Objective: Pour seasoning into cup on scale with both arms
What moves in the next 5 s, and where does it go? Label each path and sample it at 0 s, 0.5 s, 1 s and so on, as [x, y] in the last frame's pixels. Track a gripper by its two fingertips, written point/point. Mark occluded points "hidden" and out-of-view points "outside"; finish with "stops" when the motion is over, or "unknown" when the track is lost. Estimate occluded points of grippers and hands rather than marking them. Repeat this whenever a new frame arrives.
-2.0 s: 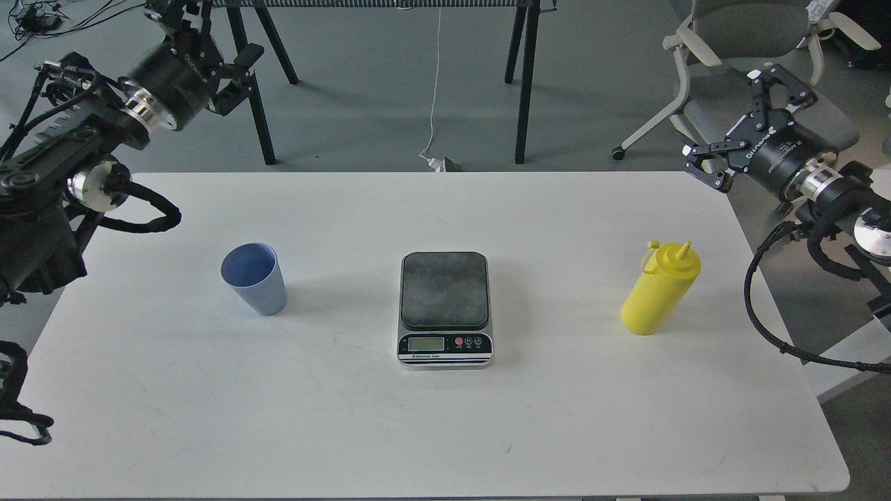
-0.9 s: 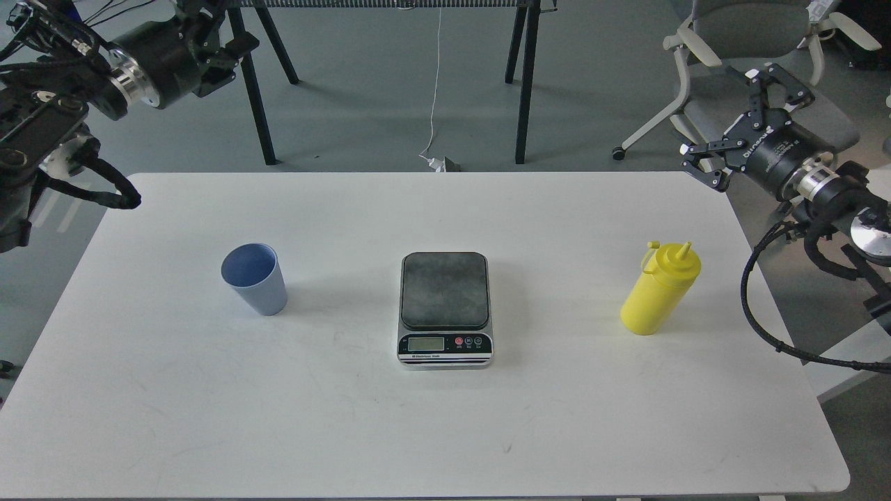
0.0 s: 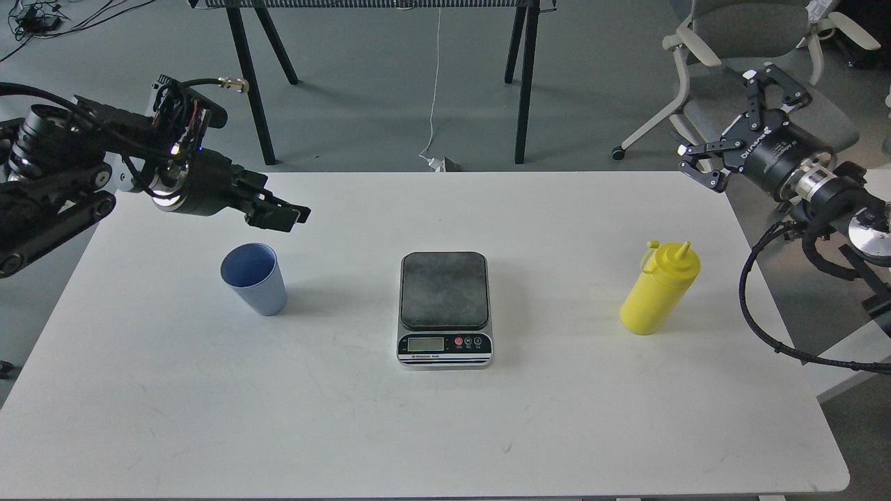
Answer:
blue plastic cup: [255, 278] [255, 278] [255, 278] [255, 278] [255, 278] [255, 278] [254, 276] [252, 273] [303, 202] [434, 210] [446, 255]
robot's left gripper: [311, 218]/[273, 186] [263, 253]/[224, 222] [255, 262]/[216, 230] [258, 269]/[220, 239] [257, 276]/[223, 251] [245, 273]/[231, 262] [241, 268]/[241, 268] [242, 263]/[241, 262] [272, 205]/[271, 204] [413, 181]/[412, 180] [443, 243]/[442, 241]
robot's right gripper: [728, 71]/[677, 127] [725, 76]/[675, 132] [721, 87]/[672, 142] [725, 85]/[675, 140] [728, 85]/[677, 140] [729, 87]/[679, 142] [732, 93]/[681, 147] [732, 94]/[681, 148] [731, 93]/[681, 147] [741, 83]/[691, 139] [740, 81]/[690, 138]

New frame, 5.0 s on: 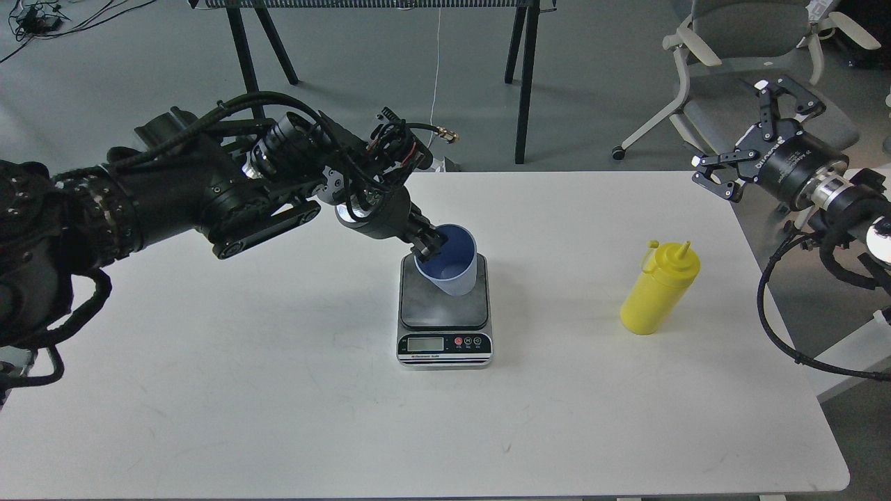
blue plastic cup: [447, 259] [436, 274] [443, 271] stops
robot's left gripper: [443, 245]/[442, 243] [431, 261]/[429, 259] [438, 266]/[425, 249] [458, 262]/[431, 231] [494, 145]/[450, 127] outside outside outside/[167, 47] outside/[180, 54] outside/[200, 60] [195, 10]/[207, 69]
robot's right gripper: [739, 81]/[690, 138] [740, 80]/[690, 137] [740, 82]/[690, 139] [740, 81]/[691, 138] [753, 67]/[699, 124] [747, 71]/[695, 128] [739, 69]/[688, 128] [729, 71]/[678, 130] [720, 68]/[670, 127] outside/[862, 16] outside/[844, 139]

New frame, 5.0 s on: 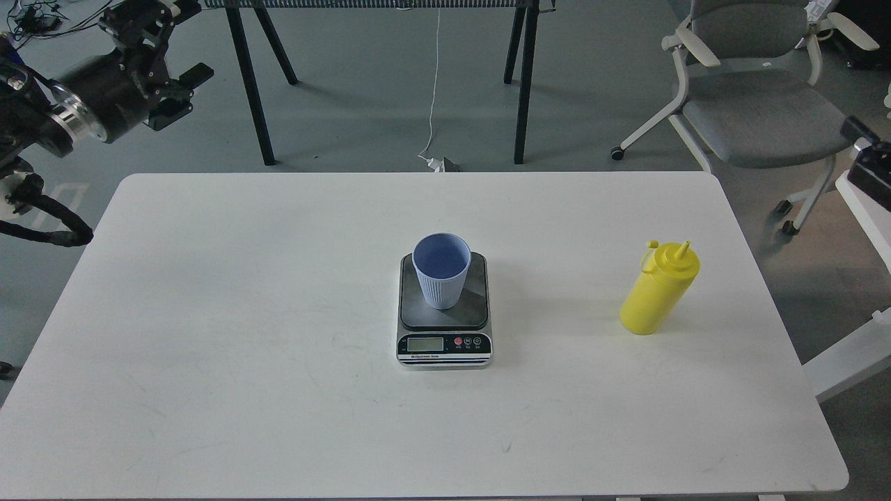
yellow squeeze bottle: [660, 288] [660, 288] [660, 288] [660, 288] [660, 288] [658, 286] [657, 283] [654, 280] [650, 273] [697, 170] [642, 43]
robot's left gripper: [196, 9]/[207, 68] [192, 34]/[200, 90] [187, 35]/[195, 91] [189, 42]/[197, 98] [188, 48]/[196, 103] [188, 53]/[196, 108] [188, 55]/[196, 109] [189, 59]/[197, 112] [191, 61]/[198, 115] [193, 60]/[201, 114] [190, 52]/[200, 107]
robot's right gripper: outside/[850, 128] [785, 300]/[730, 320] [752, 330]/[699, 351] [736, 309]/[684, 330] [716, 292]/[665, 312] [708, 278]/[657, 298] [691, 271]/[641, 291] [653, 265]/[639, 271] [642, 263]/[638, 265] [700, 156]/[697, 159] [629, 26]/[627, 30]

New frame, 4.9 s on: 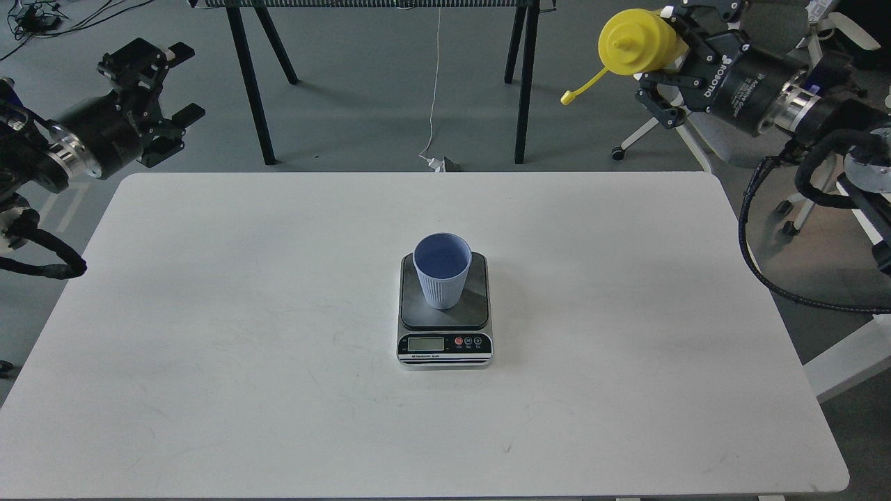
yellow squeeze bottle: [650, 42] [574, 58] [506, 93] [452, 108] [437, 111] [442, 118] [446, 115] [462, 50] hidden [849, 17] [823, 84]
robot's left gripper: [192, 55]/[201, 109] [187, 45]/[198, 100] [187, 49]/[199, 104] [187, 52]/[198, 108] [189, 61]/[200, 115] [189, 60]/[200, 114] [190, 60]/[201, 114] [184, 60]/[195, 115] [175, 70]/[185, 124] [185, 82]/[194, 135] [186, 93]/[194, 144]
robot's right gripper: [646, 25]/[644, 30] [570, 42]/[571, 46] [495, 94]/[498, 96] [432, 126]/[435, 127] [426, 119]/[430, 120] [429, 127]/[434, 127] [432, 138]/[437, 138] [449, 47]/[454, 49] outside outside [847, 106]/[841, 107]

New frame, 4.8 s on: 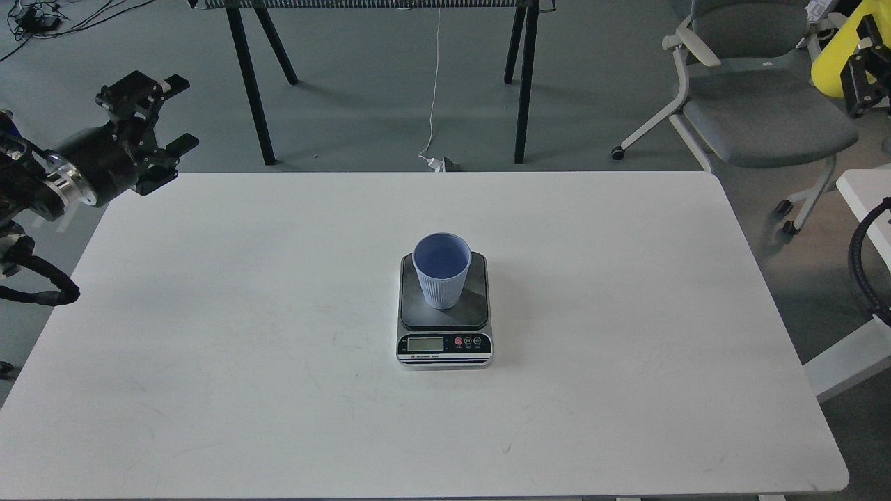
yellow squeeze bottle: [852, 50] [775, 141] [698, 231] [671, 255] [656, 267] [654, 275] stops
robot's left gripper: [186, 84]/[194, 137] [185, 102]/[193, 153] [187, 103]/[195, 154] [188, 103]/[196, 154] [186, 102]/[193, 153] [184, 101]/[192, 153] [186, 102]/[193, 153] [192, 104]/[198, 154] [193, 100]/[199, 151] [193, 95]/[200, 147] [202, 72]/[210, 124]
robot's right gripper: outside/[884, 7] [767, 184]/[762, 185] [695, 225]/[690, 226] [664, 245]/[659, 246] [663, 250]/[644, 254] [676, 267]/[637, 274] [686, 265]/[635, 276] [704, 278]/[651, 294] [748, 295]/[694, 322] outside/[824, 173] outside/[755, 11]

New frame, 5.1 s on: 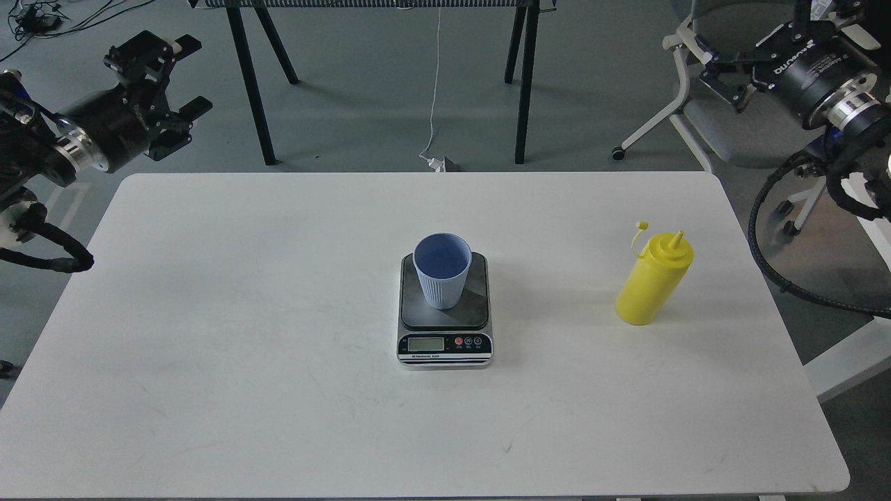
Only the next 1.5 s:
robot's left gripper: [200, 56]/[209, 110] outside/[235, 59] outside outside
robot's right gripper: outside/[721, 24] [696, 6]/[641, 67] [704, 2]/[647, 63] [735, 12]/[674, 69]

